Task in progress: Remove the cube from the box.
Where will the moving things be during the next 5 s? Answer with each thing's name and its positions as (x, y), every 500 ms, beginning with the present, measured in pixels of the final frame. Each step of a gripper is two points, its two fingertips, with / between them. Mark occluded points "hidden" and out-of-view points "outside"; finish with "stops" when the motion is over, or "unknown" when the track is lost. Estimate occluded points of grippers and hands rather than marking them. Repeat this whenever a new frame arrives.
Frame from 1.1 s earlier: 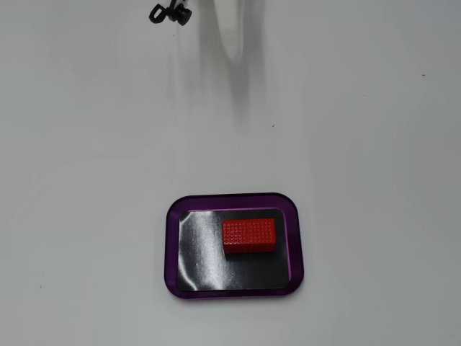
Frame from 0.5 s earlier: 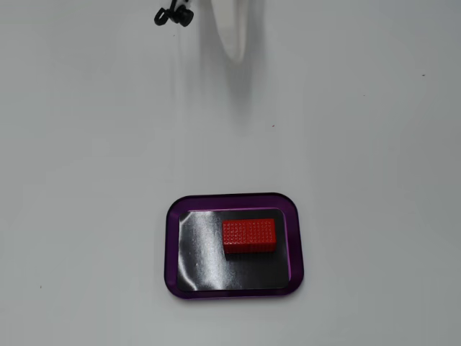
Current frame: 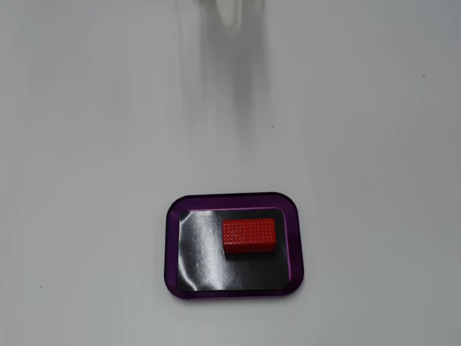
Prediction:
red block: (249, 236) (249, 236) (249, 236) (249, 236) (249, 237) (247, 241) (244, 231) (241, 217) (272, 121) (256, 94) (244, 98)
purple tray: (234, 246) (234, 246) (234, 246) (234, 246) (233, 247) (229, 251) (225, 246) (220, 240) stops
white robot gripper: (229, 26)/(233, 32) (239, 146)/(239, 120) (243, 227)/(243, 188) (245, 250)/(244, 206) (247, 257)/(245, 212) (248, 266)/(247, 220) (249, 254)/(248, 217) (250, 236)/(249, 213) (287, 139)/(283, 115) (267, 108)/(265, 91) (254, 110)/(252, 94)

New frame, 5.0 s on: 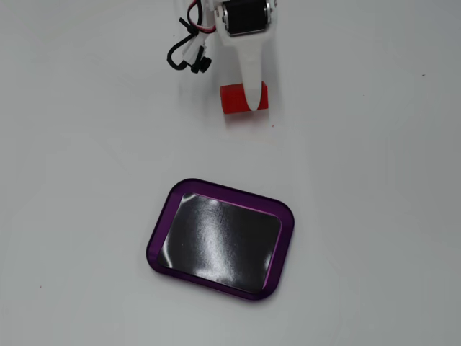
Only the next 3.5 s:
red block: (244, 98) (247, 109) (249, 120) stops
white robot gripper: (254, 110)/(252, 94) (245, 112)/(244, 93) (236, 114)/(236, 92) outside (212, 50)/(217, 55) (215, 61)/(220, 64) stops

